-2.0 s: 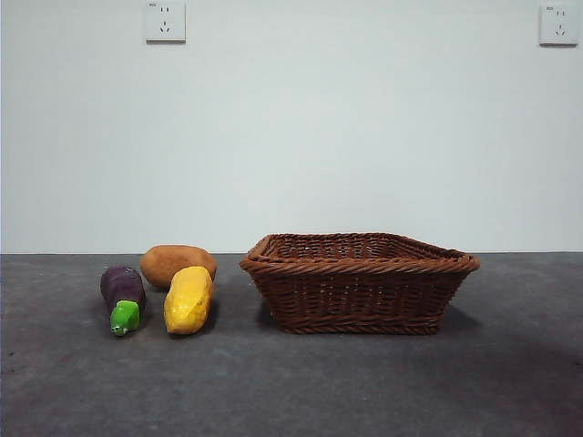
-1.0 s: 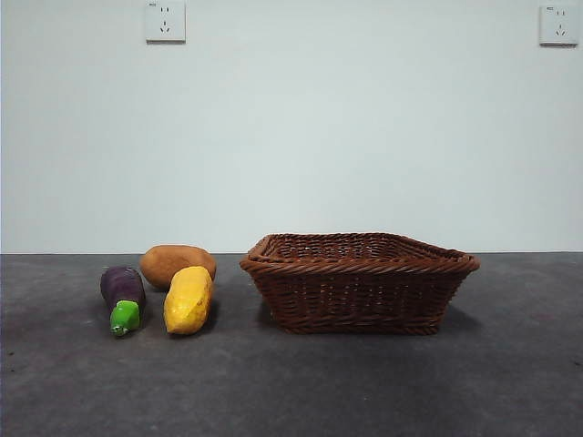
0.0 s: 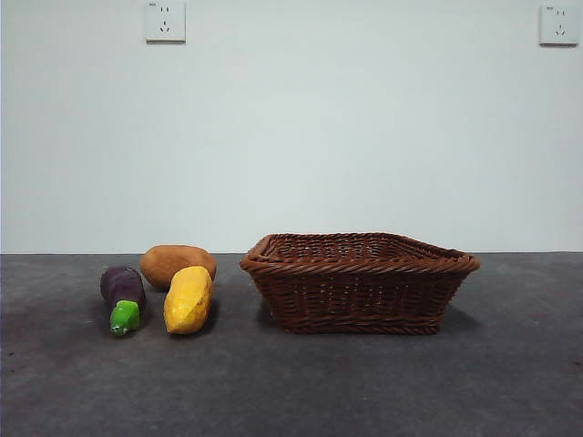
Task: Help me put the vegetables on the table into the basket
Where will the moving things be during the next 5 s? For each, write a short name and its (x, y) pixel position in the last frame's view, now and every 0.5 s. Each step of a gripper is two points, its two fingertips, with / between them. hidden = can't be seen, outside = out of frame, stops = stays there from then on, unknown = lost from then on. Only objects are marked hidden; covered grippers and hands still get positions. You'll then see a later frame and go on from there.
brown wicker basket: (360, 283) (360, 283) (360, 283) (360, 283) (375, 283) (399, 124) (463, 25) (483, 25) (491, 18) stops
yellow corn cob: (189, 300) (189, 300) (189, 300) (189, 300) (189, 300) (189, 300) (189, 300) (189, 300) (189, 300) (195, 300) (211, 290)
left gripper: outside outside outside outside (0, 77)/(56, 10) (48, 114)/(122, 51) (144, 191)/(226, 165) (160, 264)/(250, 248) (161, 287)/(252, 273) (167, 299)/(242, 296) (195, 278)/(241, 285)
right gripper: outside outside (419, 123)/(489, 158) (394, 237)/(458, 254) (410, 259)/(420, 259) (427, 97)/(438, 96) outside outside outside outside outside

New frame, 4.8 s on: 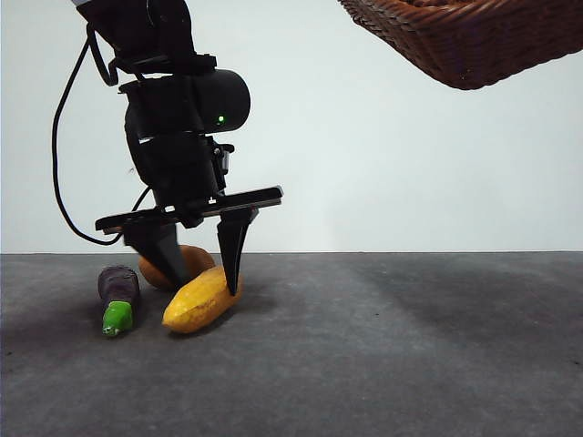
brown wicker basket: (487, 14) (486, 19) (447, 141) (403, 256) (306, 274) (303, 273) (340, 266) (398, 162) (417, 66) (432, 59) (433, 70)
yellow corn cob: (202, 300) (222, 277) (274, 163) (317, 65) (237, 191) (291, 243) (326, 284) hidden (414, 62) hidden hidden
brown potato: (178, 267) (178, 267) (178, 267) (178, 267) hidden hidden hidden (178, 267) (178, 267) (178, 267) (170, 239)
left gripper: (185, 287)/(233, 295) (209, 264)/(251, 271) (259, 154)/(309, 149) (301, 58)/(359, 43) (245, 173)/(294, 180) (274, 216)/(333, 217) (226, 173)/(295, 152) (120, 110)/(169, 105) (160, 201)/(186, 214) (174, 249)/(191, 259) (168, 236)/(183, 244)
right gripper: outside outside outside (450, 213)/(469, 210) (378, 221)/(397, 218) (382, 219)/(401, 216) (396, 212)/(415, 209) (435, 118)/(451, 116) (452, 19)/(467, 18) (470, 18)/(485, 16) (471, 32)/(486, 30)

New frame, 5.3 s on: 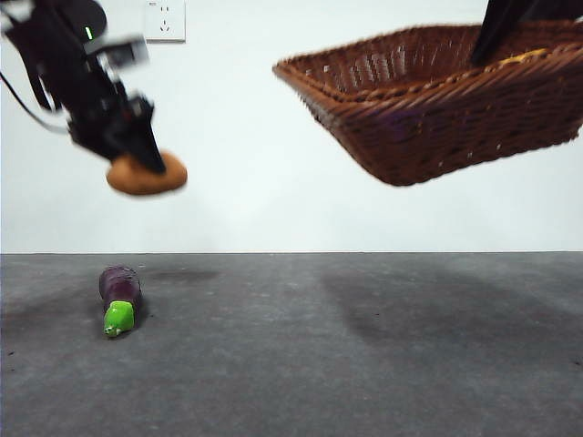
brown wicker basket: (437, 102) (415, 183) (370, 222) (362, 211) (399, 173) (417, 131) (421, 138) (426, 179) (350, 243) (262, 252) (257, 256)
yellow corn cob: (483, 94) (437, 179) (370, 224) (357, 210) (395, 173) (420, 128) (427, 135) (431, 181) (354, 251) (273, 261) (269, 264)
brown potato: (147, 173) (214, 59) (322, 130) (347, 179) (383, 141) (406, 94) (411, 101) (410, 146) (344, 211) (276, 216) (273, 219)
purple eggplant with green stem: (119, 300) (119, 300) (119, 300) (119, 300) (119, 300) (119, 300) (119, 299) (118, 193) (154, 41) (192, 134) (195, 218)
left gripper: (146, 167)/(162, 174) (188, 53)/(232, 48) (285, 123)/(349, 122) (193, 141)/(278, 136) (53, 135)/(138, 119) (75, 274)/(157, 267) (94, 297)/(150, 297) (111, 181)/(150, 184) (139, 35)/(185, 20) (177, 124)/(224, 113) (183, 193)/(241, 163)
right gripper: (475, 64)/(489, 62) (438, 145)/(454, 142) (395, 181)/(411, 179) (399, 168)/(415, 166) (435, 134)/(450, 131) (451, 87)/(465, 86) (454, 91)/(468, 89) (457, 131)/(472, 128) (406, 197)/(422, 194) (347, 211)/(365, 208) (343, 211)/(361, 208)

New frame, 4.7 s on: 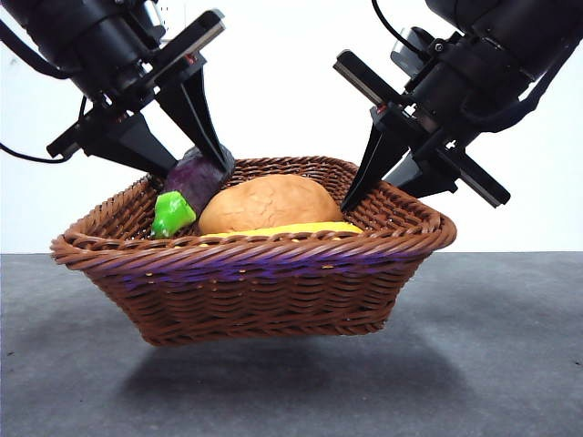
brown wicker basket: (254, 250) (258, 259) (256, 231) (443, 138) (470, 226) (487, 281) (487, 289) stops
yellow corn cob: (266, 259) (270, 267) (251, 240) hidden hidden (506, 277) hidden hidden hidden hidden hidden
brown potato: (271, 214) (274, 222) (272, 193) (430, 107) (470, 198) (495, 256) (499, 263) stops
purple eggplant with green stem: (193, 189) (196, 234) (195, 203) (356, 132) (396, 216) (420, 267) stops
left gripper: (180, 175)/(226, 171) (183, 201)/(247, 156) (73, 67)/(126, 20) outside outside (0, 74)/(8, 14) (0, 76)/(8, 16) stops
right gripper: (343, 210)/(361, 208) (343, 211)/(362, 208) (344, 192)/(361, 190) (481, 94)/(494, 93) (513, 185)/(525, 184) (535, 247)/(546, 247) (530, 257)/(563, 262) (540, 165)/(580, 180) (573, 22)/(581, 46) outside outside

